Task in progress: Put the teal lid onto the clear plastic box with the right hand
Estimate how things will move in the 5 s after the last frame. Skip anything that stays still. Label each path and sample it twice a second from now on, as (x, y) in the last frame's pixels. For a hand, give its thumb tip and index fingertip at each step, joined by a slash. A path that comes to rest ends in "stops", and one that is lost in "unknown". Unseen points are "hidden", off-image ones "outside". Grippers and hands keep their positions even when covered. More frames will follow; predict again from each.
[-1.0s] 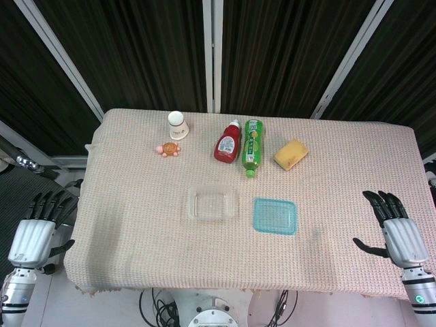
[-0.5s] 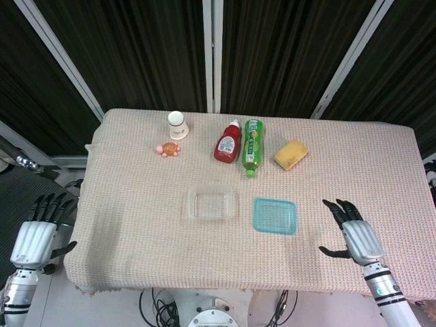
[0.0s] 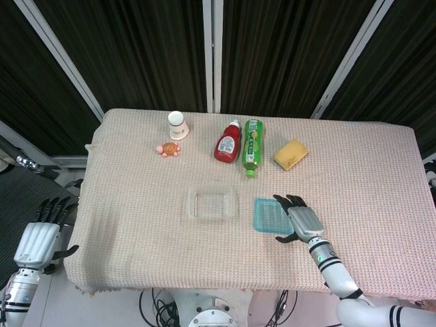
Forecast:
teal plastic lid: (275, 216) (275, 216) (272, 213) (240, 204) (210, 204) (208, 202) (209, 202) (213, 201) stops
right robot hand: (275, 238)/(273, 195) (271, 235)/(269, 194) (268, 232)/(265, 190) (239, 223)/(231, 180) (209, 222)/(199, 181) (204, 220)/(197, 179) (204, 220)/(198, 179) (208, 219)/(203, 178) (209, 219)/(202, 179) (210, 221)/(201, 180) (210, 223)/(199, 183)

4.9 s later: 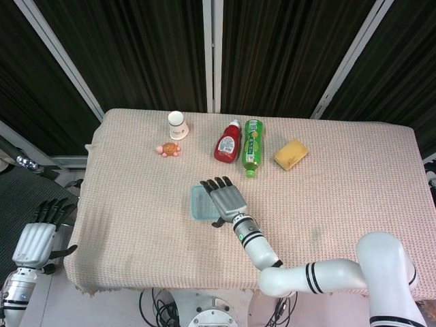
right robot hand: (212, 224)/(200, 182) (203, 218)/(194, 188) (201, 218)/(192, 187) (200, 215)/(193, 185) (201, 212)/(193, 183) (201, 216)/(191, 188) (212, 235)/(198, 201) (209, 241)/(193, 209) (209, 242)/(193, 210) (215, 236)/(200, 202) (225, 234)/(213, 201)

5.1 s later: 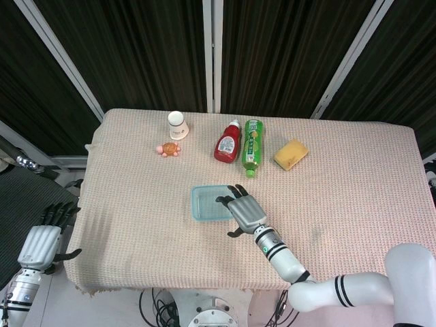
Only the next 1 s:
left robot hand: (82, 249)/(80, 208) (81, 248)/(80, 206) (74, 238)/(69, 197)
right robot hand: (228, 234)/(216, 200) (230, 230)/(219, 195) (292, 215)/(296, 169)

